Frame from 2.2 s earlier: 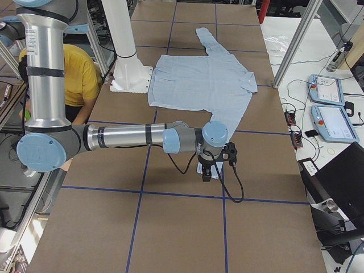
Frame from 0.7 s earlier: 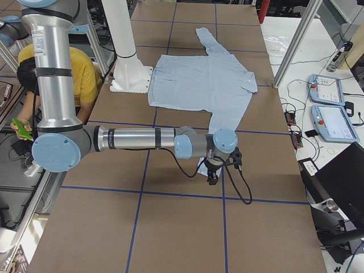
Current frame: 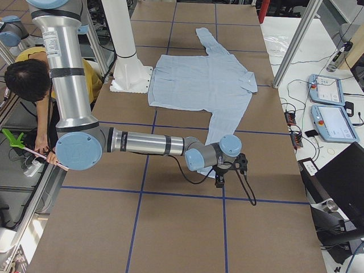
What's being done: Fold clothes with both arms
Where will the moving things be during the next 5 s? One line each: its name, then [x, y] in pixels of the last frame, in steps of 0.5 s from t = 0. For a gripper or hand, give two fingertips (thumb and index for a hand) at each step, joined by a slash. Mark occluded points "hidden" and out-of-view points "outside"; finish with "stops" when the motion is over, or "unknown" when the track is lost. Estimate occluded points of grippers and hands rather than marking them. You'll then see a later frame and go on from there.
reacher tool with green handle: [35, 152] [34, 160] [35, 163] [37, 166] [38, 168] [38, 171] [39, 172] [39, 173] [40, 173] [40, 162] [44, 150]
hand on the left: [45, 151]/[41, 156] [41, 160]/[34, 164] [41, 163]/[34, 167] [41, 165]/[35, 169] [41, 166]/[35, 170] [42, 169]/[36, 173] [42, 170]/[37, 174] [42, 170]/[37, 175] [43, 170]/[38, 176] [44, 160]/[39, 165] [47, 144]/[43, 149]
hand on the right: [51, 159]/[49, 163] outside outside outside [60, 142]/[61, 149] [59, 141]/[61, 148] [58, 141]/[61, 148] [57, 141]/[61, 148] [56, 141]/[60, 147] [58, 141]/[63, 148] [61, 141]/[65, 147]
robot's right gripper: [215, 167]/[217, 184] [215, 167]/[215, 182] [215, 166]/[215, 181] [219, 166]/[218, 180] [218, 168]/[218, 180] [217, 171]/[216, 180] [217, 172]/[217, 172] [221, 149]/[221, 149] [220, 111]/[220, 111] [229, 78]/[229, 78] [222, 64]/[221, 64]

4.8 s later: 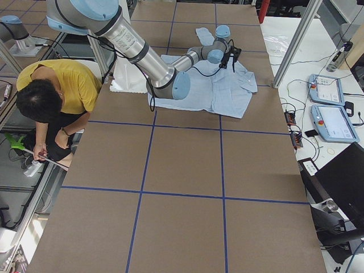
reacher tool with green handle: [40, 155] [50, 142] [60, 129] [61, 125] [60, 125] [57, 132] [53, 141] [49, 150] [44, 156] [38, 163] [35, 165]
hand on the left: [45, 154]/[40, 159] [49, 129]/[45, 135] [53, 106]/[50, 112] [50, 100]/[47, 105] [47, 102]/[44, 107] [40, 112]/[36, 118] [32, 124]/[28, 130] [25, 135]/[20, 141] [18, 145]/[14, 151] [12, 155]/[8, 161] [16, 160]/[11, 166]
hand on the right: [59, 142]/[64, 148] [63, 140]/[67, 147] [66, 138]/[70, 145] [61, 129]/[64, 135] [61, 129]/[64, 136] [59, 137]/[62, 144] [57, 146]/[59, 153] [55, 155]/[57, 162] [51, 161]/[52, 167] [48, 166]/[48, 172] [46, 168]/[46, 174]
robot's left gripper: outside outside outside [211, 10]/[208, 14] [210, 20]/[207, 24] [207, 24]/[205, 28] [205, 27]/[203, 30] [203, 29]/[202, 31] [203, 30]/[203, 30] [209, 35]/[209, 35] [208, 55]/[208, 55]
robot's right gripper: [225, 68]/[225, 68] [219, 62]/[219, 63] [219, 62]/[219, 62] [223, 57]/[219, 63] [225, 55]/[220, 65] [228, 59]/[221, 70] [227, 61]/[221, 71] [227, 61]/[221, 71] [229, 63]/[222, 74] [234, 75]/[227, 86] [240, 93]/[233, 104]

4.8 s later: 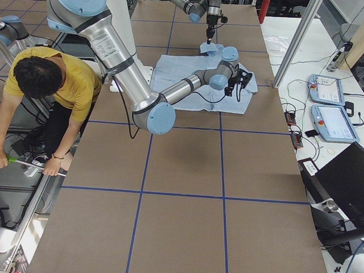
reacher tool with green handle: [35, 166] [35, 164] [34, 163] [33, 164] [33, 165] [33, 167] [33, 168] [33, 169] [34, 168] [44, 152] [54, 135]
hand on the left: [8, 160]/[4, 167] [27, 160]/[21, 166] [44, 160]/[36, 165] [44, 161]/[37, 166] [43, 163]/[37, 167] [43, 164]/[37, 168] [43, 166]/[37, 170] [43, 167]/[37, 172] [43, 165]/[37, 170] [46, 145]/[43, 151] [49, 125]/[49, 131]
hand on the right: [45, 169]/[45, 175] [46, 167]/[46, 173] [46, 166]/[46, 172] [45, 167]/[46, 173] [45, 168]/[45, 174] [44, 170]/[44, 175] [43, 170]/[44, 176] [43, 171]/[44, 177] [44, 170]/[45, 177] [54, 159]/[55, 166] [64, 148]/[65, 155]
robot's left gripper: [208, 45]/[208, 45] [210, 69]/[210, 69] [212, 79]/[212, 79] [208, 83]/[211, 84] [201, 72]/[205, 74] [200, 62]/[203, 62] stops
robot's right gripper: [238, 85]/[230, 96] [240, 99]/[233, 111] [237, 107]/[230, 119] [233, 107]/[226, 119] [207, 97]/[200, 108] [168, 92]/[162, 100] [154, 97]/[148, 104] [159, 101]/[153, 106] [159, 100]/[154, 105] [157, 101]/[155, 104] [156, 103]/[156, 103]

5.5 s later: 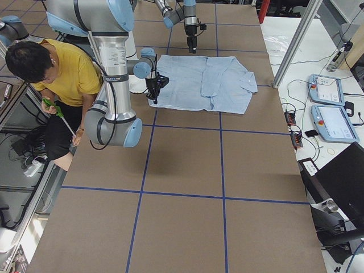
reacher tool with green handle: [64, 120] [64, 118] [65, 117] [65, 116] [66, 120] [65, 124] [57, 134] [41, 149] [41, 148] [51, 138] [60, 127]
hand on the left: [52, 106]/[55, 112] [53, 101]/[56, 107] [54, 96]/[57, 102] [56, 93]/[58, 100] [61, 96]/[60, 102] [61, 100]/[59, 107] [50, 115]/[45, 121] [29, 140]/[20, 144] [29, 139]/[19, 143] [40, 124]/[32, 129] [51, 108]/[45, 114]
hand on the right: [74, 138]/[75, 145] [72, 136]/[75, 143] [70, 134]/[75, 140] [69, 134]/[75, 139] [72, 135]/[76, 141] [72, 138]/[75, 144] [66, 146]/[68, 151] [54, 157]/[55, 163] [54, 157]/[55, 162] [61, 149]/[63, 154] [68, 141]/[71, 146]
robot's left gripper: [192, 54]/[195, 55] [178, 55]/[180, 58] [172, 54]/[173, 58] [168, 53]/[169, 56] [164, 54]/[166, 58] [164, 56]/[165, 58] [163, 55]/[164, 58] [162, 56]/[163, 58] [162, 57]/[162, 57] [160, 53]/[160, 53] [164, 47]/[164, 47]
robot's right gripper: [156, 104]/[156, 104] [155, 105]/[155, 105] [155, 105]/[155, 105] [155, 105]/[155, 105] [155, 104]/[155, 104] [155, 104]/[155, 104] [155, 104]/[155, 104] [155, 104]/[155, 104] [155, 104]/[155, 104] [155, 100]/[155, 100] [160, 94]/[160, 94]

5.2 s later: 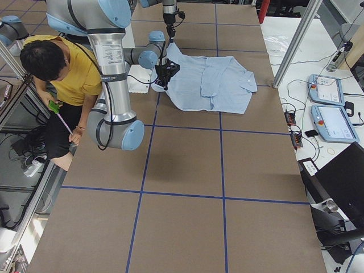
light blue shirt: [204, 82] [211, 83] [218, 83] [225, 84] stops
reacher tool with green handle: [64, 122] [63, 123] [62, 123] [61, 123] [52, 133] [44, 142] [37, 151] [36, 158] [37, 159] [42, 147] [47, 135]
hand on the left: [55, 102]/[51, 108] [53, 103]/[48, 108] [50, 103]/[46, 108] [47, 103]/[44, 109] [37, 117]/[33, 122] [27, 131]/[22, 136] [18, 144]/[13, 149] [14, 152]/[8, 158] [14, 152]/[7, 157] [22, 137]/[10, 139] [30, 122]/[14, 121]
hand on the right: [71, 138]/[74, 143] [69, 137]/[72, 143] [67, 137]/[70, 143] [65, 136]/[68, 142] [61, 143]/[64, 149] [57, 150]/[59, 157] [53, 157]/[55, 163] [51, 163]/[52, 168] [51, 164]/[52, 169] [57, 157]/[58, 162] [63, 149]/[65, 155]
robot's left gripper: [172, 44]/[172, 44] [197, 41]/[197, 41] [218, 42]/[218, 42] [232, 48]/[232, 48] [234, 54]/[234, 54] [234, 55]/[234, 55] [234, 54]/[235, 55] [233, 51]/[235, 53] stops
robot's right gripper: [166, 90]/[166, 90] [187, 88]/[187, 88] [214, 94]/[214, 94] [236, 102]/[236, 102] [239, 109]/[239, 109] [239, 111]/[239, 111] [238, 108]/[235, 112] [226, 104]/[219, 113] [213, 102]/[204, 110] [209, 104]/[200, 112] [208, 104]/[199, 111]

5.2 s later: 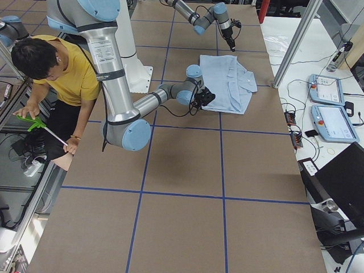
light blue shirt: [225, 85] [220, 87] [210, 90] [193, 95] [179, 100] [179, 100] [179, 100] [179, 100] [183, 97] [196, 91] [204, 87]
reacher tool with green handle: [49, 131] [59, 122] [65, 115] [64, 114] [63, 115] [54, 126] [52, 121] [51, 113] [51, 108] stops
hand on the left: [33, 117]/[15, 114] [47, 107]/[41, 111] [56, 100]/[58, 107] [58, 96]/[60, 102] [59, 92]/[60, 98] [55, 90]/[52, 94] outside outside outside outside outside
hand on the right: [65, 147]/[67, 152] [72, 139]/[74, 145] [77, 134]/[78, 140] outside outside [50, 121]/[52, 127] [49, 117]/[52, 124] [48, 113]/[51, 120] [47, 110]/[50, 117] [47, 107]/[50, 115] [48, 106]/[50, 114]
robot's left gripper: [232, 51]/[234, 52] [232, 51]/[234, 52] [232, 50]/[234, 52] [227, 48]/[229, 50] [214, 52]/[216, 53] [195, 63]/[198, 64] [187, 67]/[191, 68] [187, 67]/[191, 69] [191, 68]/[191, 68] [214, 63]/[214, 63] [239, 62]/[239, 62]
robot's right gripper: [206, 105]/[201, 109] [200, 104]/[200, 104] [170, 106]/[170, 106] [138, 97]/[138, 98] [136, 92]/[127, 96] [165, 92]/[153, 98] [196, 92]/[184, 99] [201, 91]/[188, 99] stops

